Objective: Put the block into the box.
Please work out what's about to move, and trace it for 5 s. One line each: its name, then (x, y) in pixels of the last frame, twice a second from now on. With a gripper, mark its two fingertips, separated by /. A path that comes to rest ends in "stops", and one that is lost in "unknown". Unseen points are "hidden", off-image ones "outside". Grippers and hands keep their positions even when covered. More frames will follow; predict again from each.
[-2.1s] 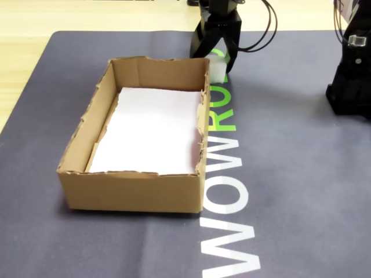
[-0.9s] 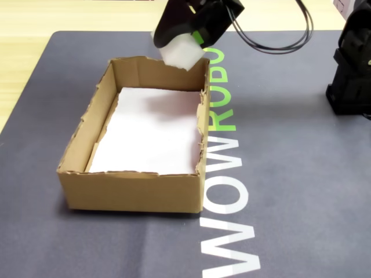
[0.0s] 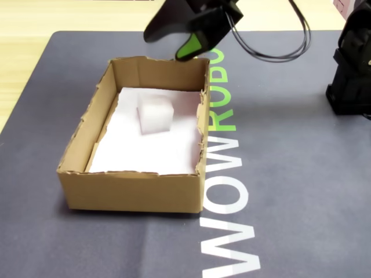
black robot gripper: (146, 40)/(177, 58) (172, 13)/(187, 42) (203, 25)/(216, 52) (216, 43)/(227, 69) (220, 40)/(228, 69) (221, 32)/(227, 66) stops

